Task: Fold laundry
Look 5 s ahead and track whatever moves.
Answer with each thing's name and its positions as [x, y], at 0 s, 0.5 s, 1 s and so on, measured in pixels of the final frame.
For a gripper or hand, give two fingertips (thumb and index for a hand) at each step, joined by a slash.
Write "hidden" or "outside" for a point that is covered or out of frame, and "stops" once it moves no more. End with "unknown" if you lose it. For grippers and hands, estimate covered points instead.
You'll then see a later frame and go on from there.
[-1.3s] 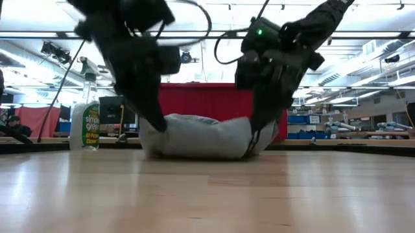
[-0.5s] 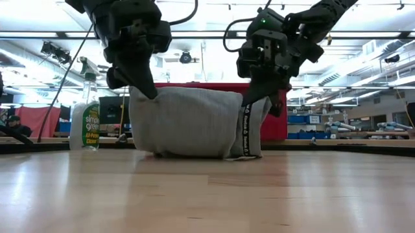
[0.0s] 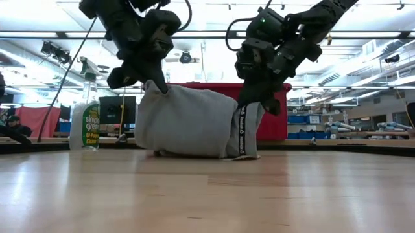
gray garment: [198, 122] [196, 127] [194, 132] [193, 137] [198, 137] [204, 136] [193, 138] [177, 141] [163, 142] [132, 144] [61, 143]
robot's left gripper: [165, 92]/[165, 92] [167, 88]/[167, 88] [161, 126]/[162, 125] [172, 123]/[173, 123] [170, 118]/[175, 114] [181, 103]/[186, 97] [184, 138]/[190, 133] [163, 144]/[171, 139] [183, 112]/[190, 103] [173, 153]/[183, 148] [83, 139]/[92, 138]
robot's right gripper: [234, 108]/[237, 114] [234, 88]/[239, 93] [234, 97]/[240, 103] [186, 89]/[190, 97] [192, 137]/[196, 140] [203, 148]/[206, 150] [201, 152]/[203, 154] [204, 119]/[207, 121] [246, 113]/[248, 115] [288, 120]/[291, 123] [281, 116]/[284, 119]

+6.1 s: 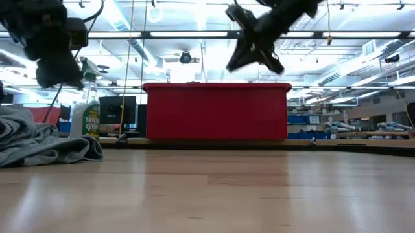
red plastic bin: [217, 111] [217, 111] [217, 111] [217, 111] [218, 111] [219, 111] [221, 115] [222, 115] stops
human hand on the right: outside outside outside outside outside outside [349, 69]/[351, 28] [354, 67]/[367, 77] [364, 36]/[360, 8] outside [375, 46]/[391, 45]
robot's left gripper: [83, 86]/[83, 77] [140, 59]/[141, 49] [169, 40]/[171, 33] [191, 63]/[194, 57] [190, 85]/[194, 80] [190, 91]/[194, 87] [193, 92]/[197, 87] [195, 91]/[200, 87] [196, 91]/[200, 86] [198, 91]/[203, 86] [200, 91]/[205, 86]
robot's right gripper: [227, 69]/[229, 71] [225, 51]/[226, 53] [230, 57]/[231, 58] [237, 88]/[238, 89] [237, 94]/[238, 96] [227, 87]/[231, 89] [218, 123]/[226, 126] [226, 130]/[229, 130] [229, 87]/[229, 87] [233, 80]/[233, 80] [227, 122]/[234, 123]

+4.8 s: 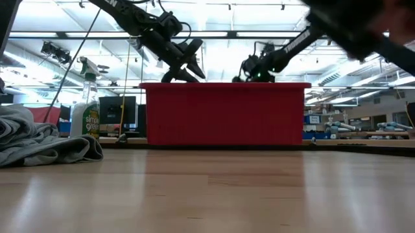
navy shorts with white tag: hidden hidden hidden [237, 84] [236, 29] [250, 52] [261, 105] [274, 138] stops
human hand on the right: [372, 27]/[385, 10] [380, 73]/[399, 97] [377, 47]/[392, 70] outside outside outside outside outside outside outside outside
robot's left gripper: [200, 90]/[206, 85] [199, 92]/[205, 87] [192, 97]/[198, 92] [182, 100]/[188, 96] [187, 44]/[190, 39] [186, 40]/[187, 32] [167, 61]/[170, 52] [188, 84]/[193, 74] [213, 87]/[220, 77] [219, 104]/[223, 93] [220, 124]/[221, 120]
robot's right gripper: [229, 111]/[233, 111] [227, 132]/[234, 133] [233, 128]/[233, 129] [232, 44]/[232, 45] outside outside [239, 55]/[240, 55] [310, 125]/[306, 132] [338, 109]/[335, 121] [336, 129]/[337, 138] [317, 141]/[319, 145]

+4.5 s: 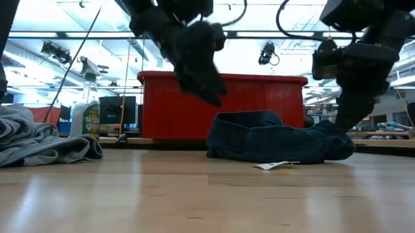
navy shorts with white tag: [278, 139] [277, 137] [275, 131] [262, 101] [250, 89] [244, 113] [237, 138] [235, 148] [252, 150] [266, 152] [262, 151]
robot's left gripper: [219, 104]/[223, 93] [220, 124]/[221, 120] [219, 106]/[220, 105] [199, 64]/[199, 64] [190, 27]/[190, 27] [179, 39]/[179, 39] [154, 72]/[155, 70] [146, 88]/[153, 79] [157, 156]/[164, 152] [193, 135]/[195, 134] [218, 130]/[216, 125]
robot's right gripper: [336, 129]/[337, 138] [317, 141]/[319, 145] [310, 111]/[311, 112] [287, 52]/[287, 53] [274, 21]/[275, 21] [284, 48]/[285, 49] [310, 90]/[311, 99] [272, 129]/[277, 140] [308, 156]/[317, 163] [290, 114]/[302, 126] [275, 147]/[286, 154]

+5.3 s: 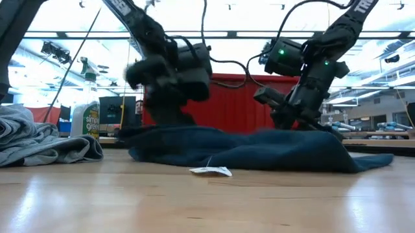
navy shorts with white tag: [256, 150] [250, 148] [251, 145] [252, 143] [251, 141] [242, 136] [242, 128] [227, 123] [186, 130] [169, 136] [175, 141]
robot's left gripper: [178, 145]/[172, 137] [196, 99]/[192, 94] [254, 113]/[253, 100] [256, 145]/[261, 142] [255, 111]/[256, 110] [233, 98]/[233, 97] [216, 105]/[216, 105] [167, 88]/[167, 88] [137, 96]/[137, 96] [123, 106]/[125, 106] [112, 106]/[114, 106]
robot's right gripper: [277, 158]/[287, 163] [272, 141]/[278, 145] [291, 123]/[297, 127] [322, 117]/[327, 121] [347, 119]/[341, 124] [378, 168]/[358, 163] [394, 143]/[393, 143] [303, 101]/[303, 101] [243, 122]/[243, 122] [221, 125]/[228, 131] [225, 132]/[227, 135]

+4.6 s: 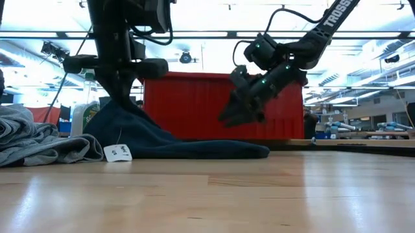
navy shorts with white tag: [165, 138] [178, 141] [190, 145] [231, 148] [270, 149] [281, 151] [298, 155] [309, 157] [312, 157] [292, 140] [256, 105]
robot's left gripper: [123, 106]/[125, 106] [112, 108]/[114, 108] [101, 112]/[110, 114] [125, 117]/[141, 117] [156, 126]/[172, 123] [150, 151]/[166, 152] [168, 138]/[182, 135] [185, 152]/[200, 149] [208, 159]/[218, 154] [219, 137]/[219, 137] [210, 25]/[210, 25]
robot's right gripper: [217, 121]/[224, 128] [230, 137]/[231, 139] [240, 161]/[241, 162] [313, 126]/[314, 130] [264, 125]/[265, 126] [322, 158]/[322, 158] [293, 111]/[294, 114] [246, 134]/[252, 142] [246, 153]/[249, 161] [242, 138]/[242, 138] [234, 29]/[234, 30]

